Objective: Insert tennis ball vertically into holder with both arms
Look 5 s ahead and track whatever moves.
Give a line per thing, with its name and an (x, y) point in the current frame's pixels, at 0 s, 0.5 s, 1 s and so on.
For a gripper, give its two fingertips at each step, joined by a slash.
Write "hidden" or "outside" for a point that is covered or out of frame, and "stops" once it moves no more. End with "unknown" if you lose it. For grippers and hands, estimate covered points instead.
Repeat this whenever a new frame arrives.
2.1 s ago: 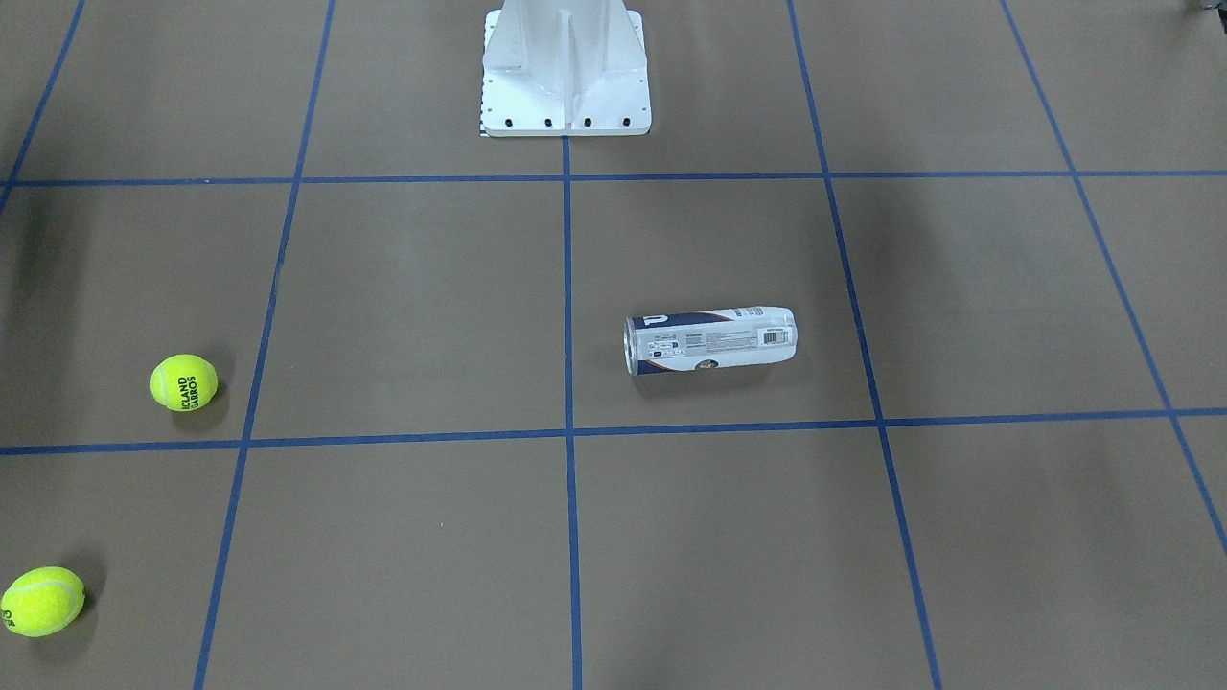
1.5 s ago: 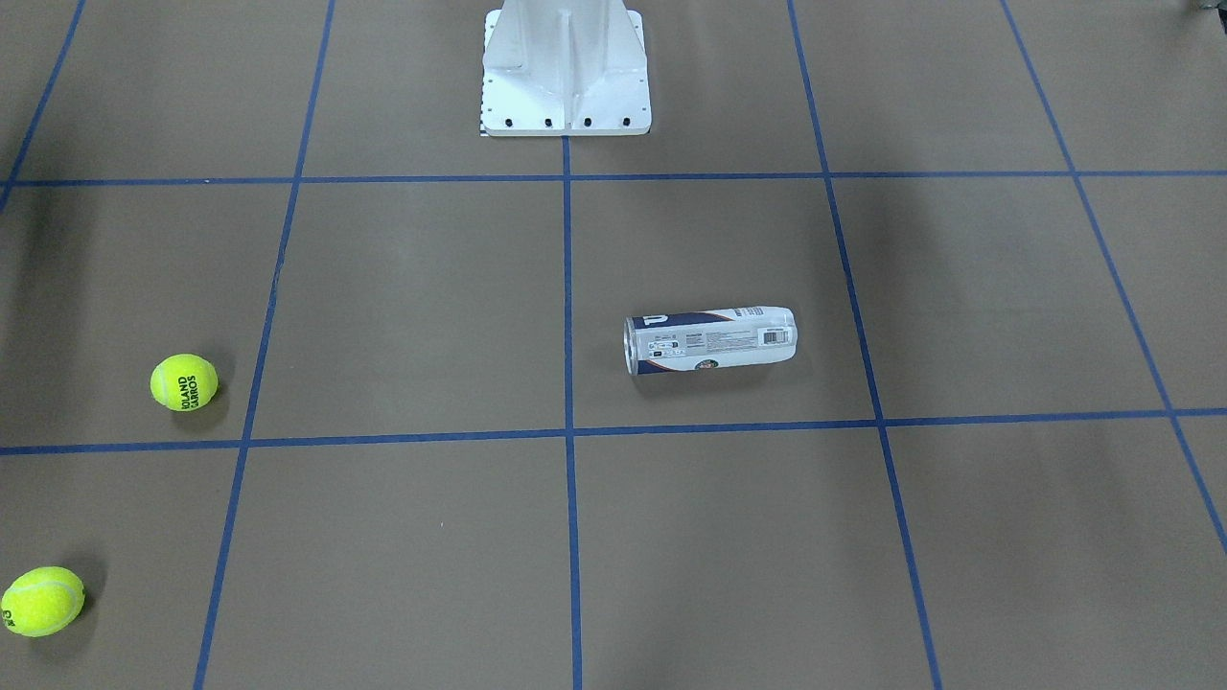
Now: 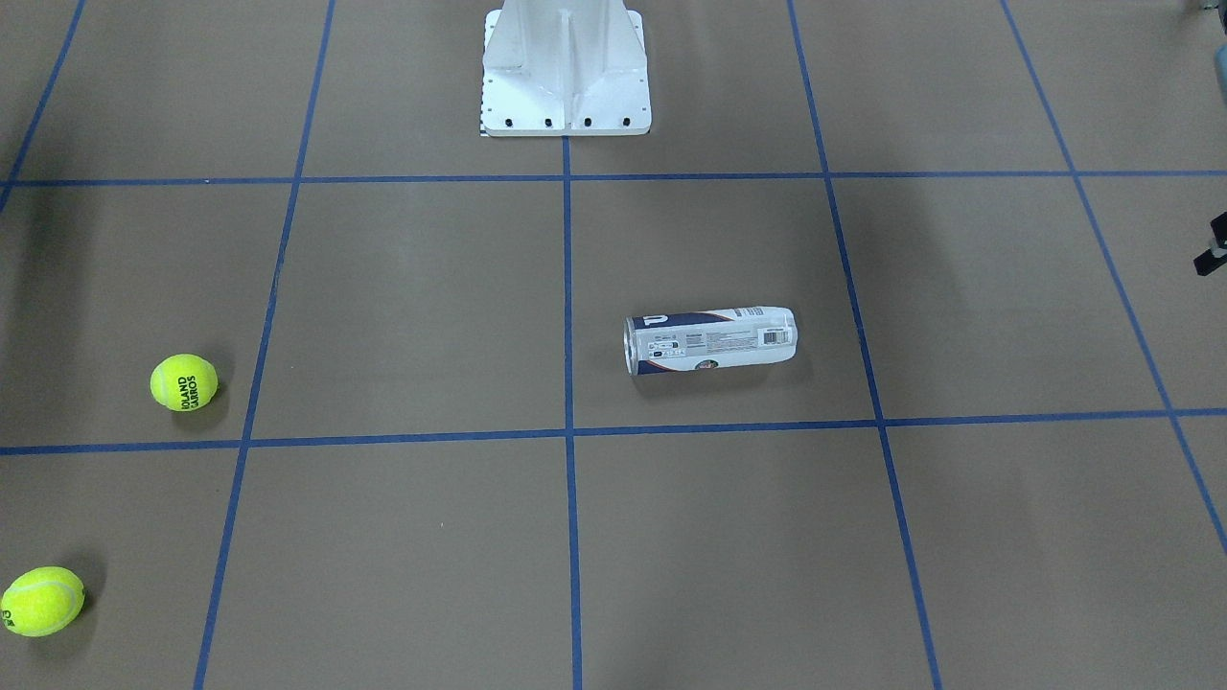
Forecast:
robot's left gripper: (1217, 317)/(1140, 285) (937, 339)/(876, 279) (750, 344)/(710, 279) (653, 337)/(628, 277) (634, 350)/(619, 293) (634, 355)/(630, 297) (640, 363)/(636, 305) (636, 382)/(631, 325) (638, 388)/(632, 331) stops

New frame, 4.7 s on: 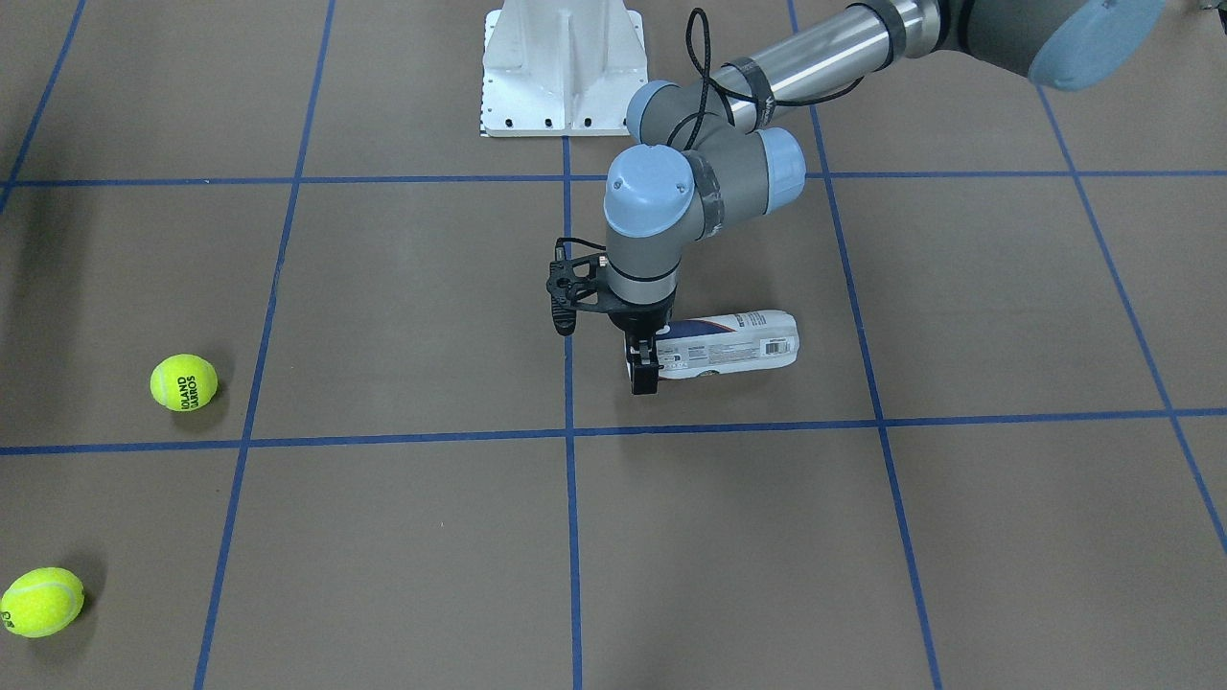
white tennis ball can: (713, 345) (713, 345) (713, 346) (713, 347) (713, 349) (675, 357) (629, 367) (592, 370) (577, 359) (563, 347) (557, 338)
robot's left gripper: (640, 390)/(634, 333) (641, 392)/(634, 335) (639, 392)/(631, 335) (641, 394)/(633, 337) (640, 392)/(632, 339) (631, 393)/(625, 342) (603, 389)/(591, 336) (555, 379)/(533, 323) (540, 365)/(513, 308) (553, 354)/(522, 297) (563, 339)/(533, 280)

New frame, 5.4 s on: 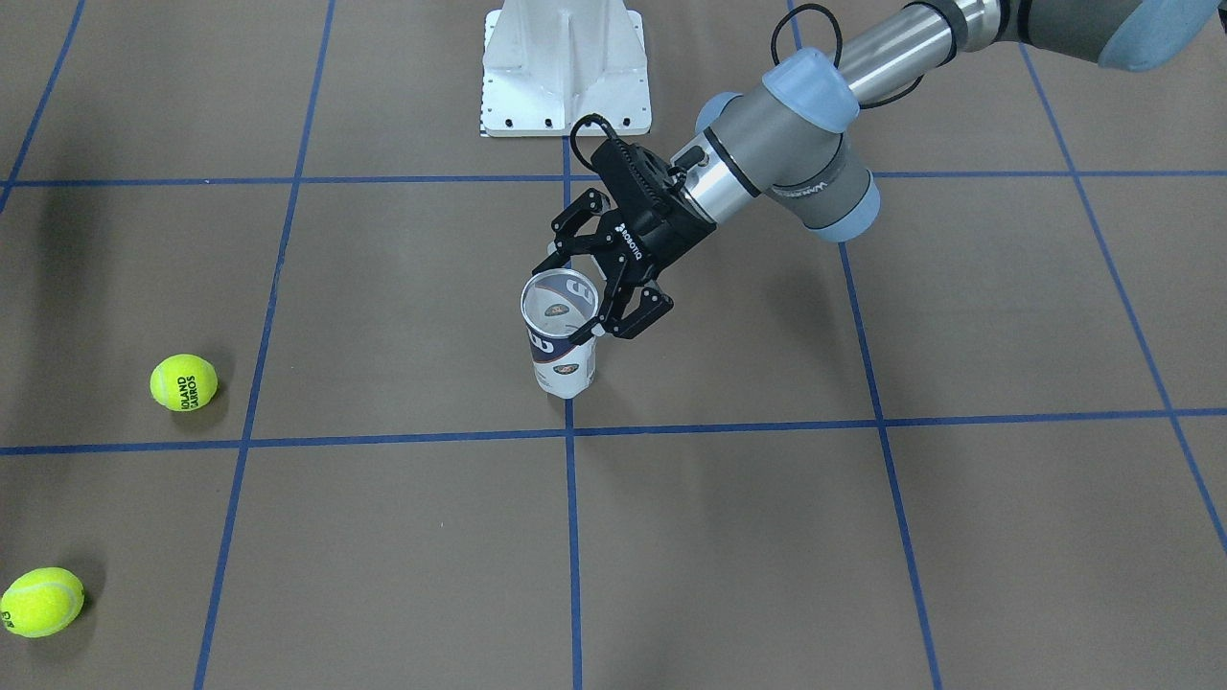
yellow tennis ball: (184, 381) (184, 381) (184, 381) (184, 381) (185, 381) (188, 380) (198, 376) (260, 353) (331, 327) (405, 303) (485, 282)
robot's right gripper: outside (48, 308)/outside (175, 331)/(101, 349) (207, 354)/(134, 371) (223, 375)/(150, 392) (224, 380)/(165, 394) (231, 374)/(179, 388) (262, 359)/(208, 373) (346, 334)/(288, 342) (464, 299)/(407, 304) (575, 277)/(515, 280)

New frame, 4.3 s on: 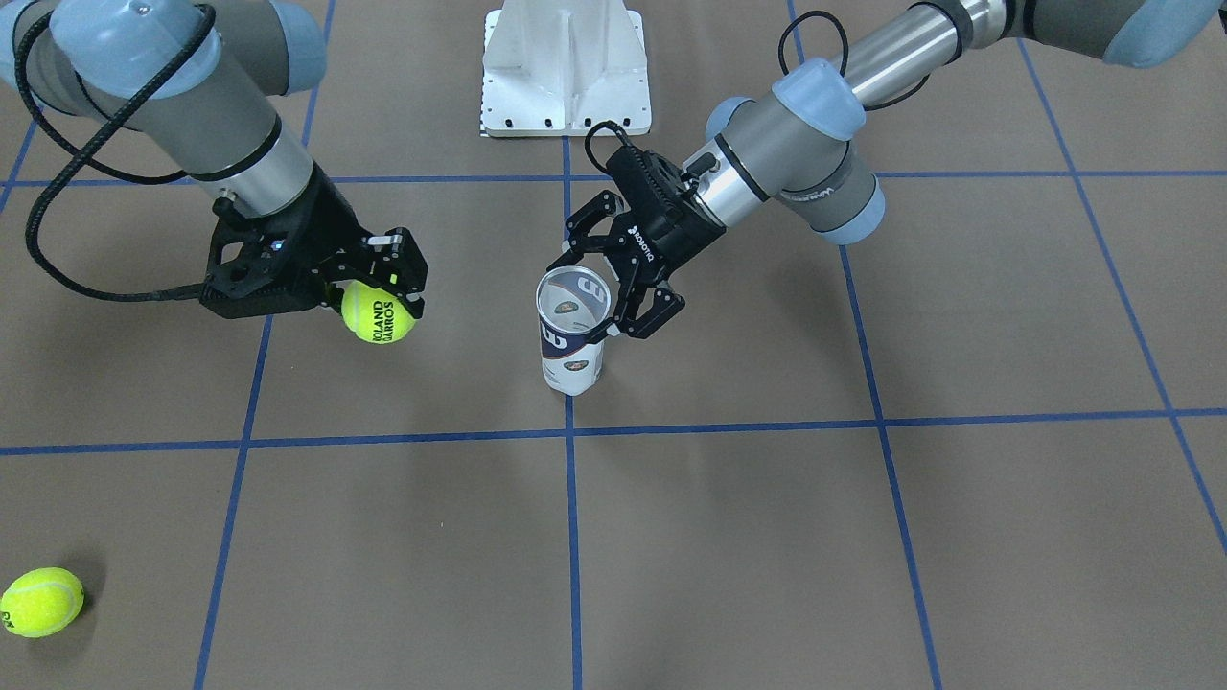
yellow tennis ball: (378, 310) (458, 289) (537, 268) (556, 265) (556, 266) (556, 266) hidden hidden hidden hidden hidden
robot's right gripper: (419, 313)/(362, 319) (547, 281)/(487, 284) (593, 272)/(533, 275) (595, 275)/(535, 278) (595, 275)/(536, 278) (597, 274)/(533, 277) (600, 273)/(530, 276) (596, 274)/(525, 277) (503, 321)/(432, 318) (264, 436)/(191, 425) (129, 496)/(50, 483)

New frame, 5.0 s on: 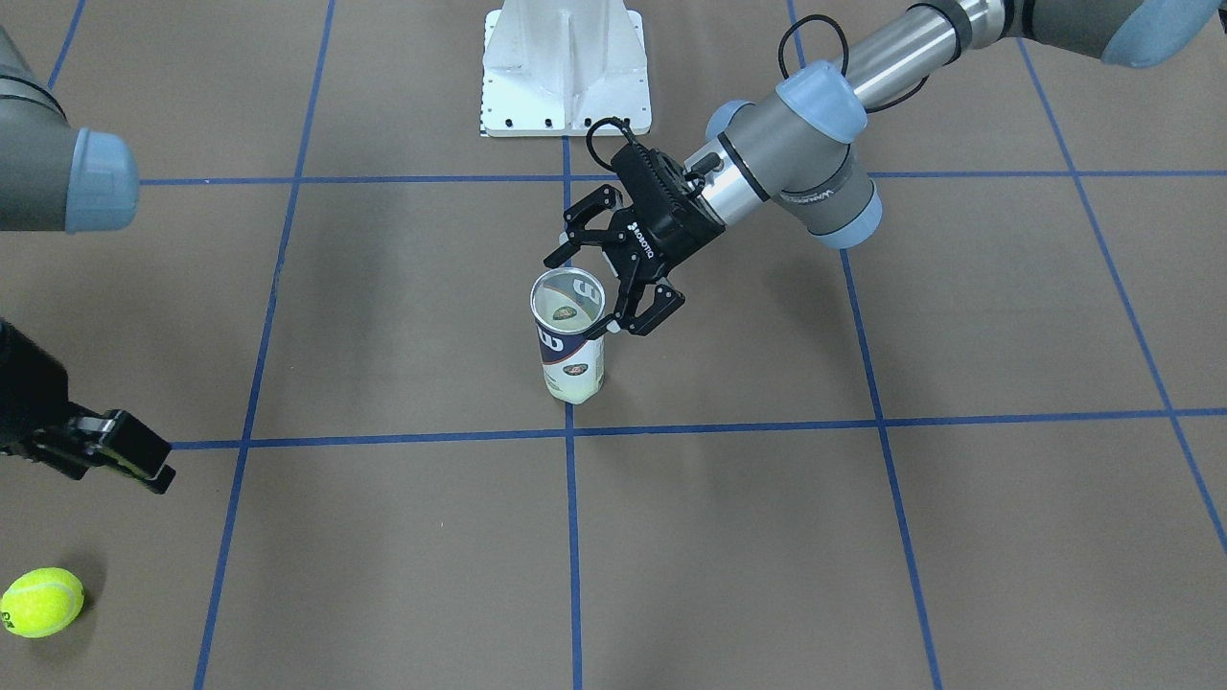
yellow tennis ball: (42, 602) (42, 602) (42, 602) (42, 602) (40, 603) (39, 604) (52, 602) (72, 599) (157, 532) (317, 392) (415, 333)
robot's right gripper: (128, 496)/(48, 483) (106, 521)/(26, 507) (75, 574)/outside (53, 604)/outside (76, 608)/outside (80, 603)/outside (75, 605)/(5, 596) (80, 612)/(16, 605) (193, 537)/(132, 529) (398, 352)/(339, 353) (529, 260)/(471, 267)

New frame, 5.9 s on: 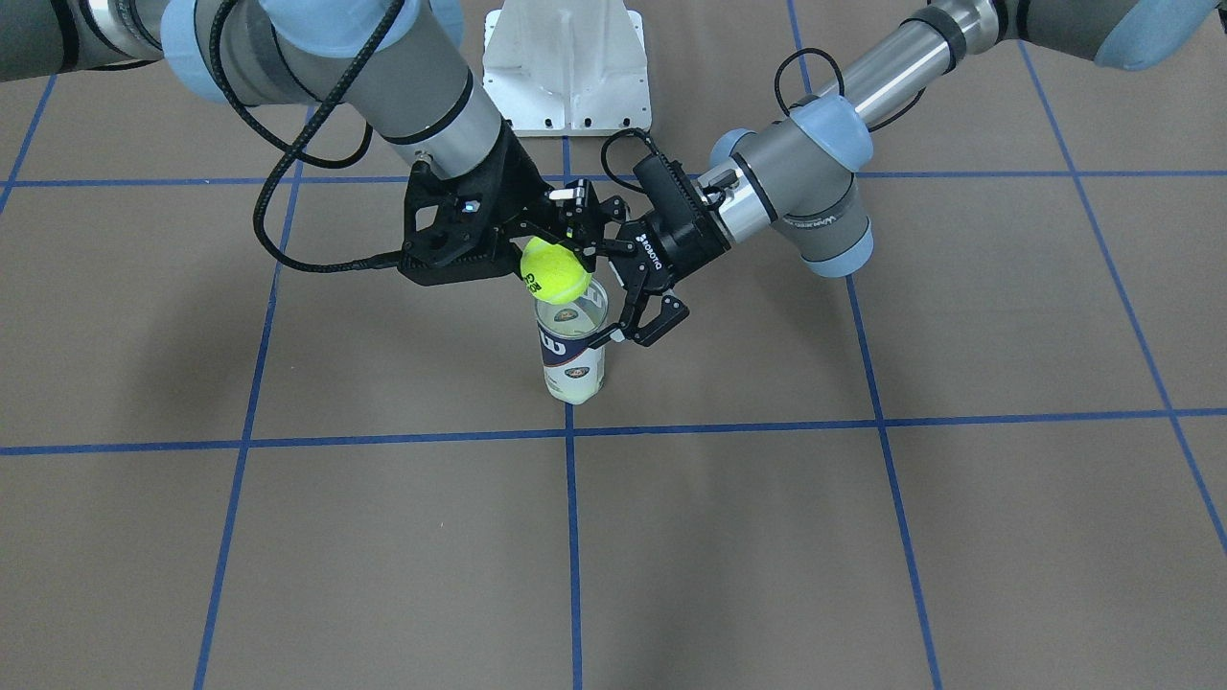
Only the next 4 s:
yellow tennis ball: (556, 268) (559, 273) (563, 277) (569, 290) (576, 326) (570, 337) stops
robot's left gripper: (586, 342)/(551, 275) (586, 343)/(552, 275) (586, 343)/(551, 275) (586, 343)/(551, 275) (585, 342)/(551, 275) (596, 333)/(560, 265) (717, 311)/(673, 246) (882, 378)/(820, 314) (1087, 468)/(1015, 434)
robot's right gripper: (591, 268)/(532, 275) (596, 274)/(537, 282) (599, 276)/(540, 283) (600, 279)/(539, 286) (609, 275)/(528, 284) (599, 282)/(518, 291) (498, 319)/(417, 323) (319, 372)/(237, 373) (110, 397)/(19, 402)

